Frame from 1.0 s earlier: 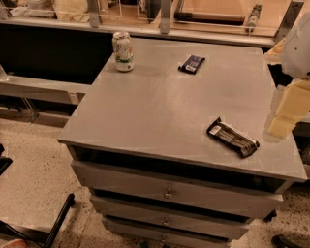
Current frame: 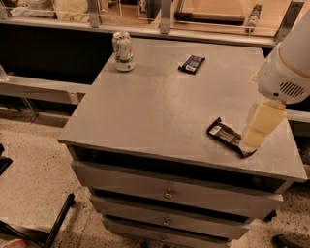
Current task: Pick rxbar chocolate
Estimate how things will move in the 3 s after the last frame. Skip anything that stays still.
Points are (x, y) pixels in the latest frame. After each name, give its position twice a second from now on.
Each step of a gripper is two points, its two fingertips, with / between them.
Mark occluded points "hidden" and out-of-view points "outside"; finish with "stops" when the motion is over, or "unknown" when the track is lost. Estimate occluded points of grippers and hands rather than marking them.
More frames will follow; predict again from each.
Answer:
black chocolate rxbar: (233, 138) (233, 138) (233, 138) (233, 138) (234, 136) (239, 127) (248, 112)
robot gripper: (247, 150)/(243, 141) (235, 156)/(236, 141) (230, 159)/(234, 139) (231, 153)/(236, 138) (234, 149)/(239, 135) (240, 139)/(245, 125) (250, 124)/(254, 109)

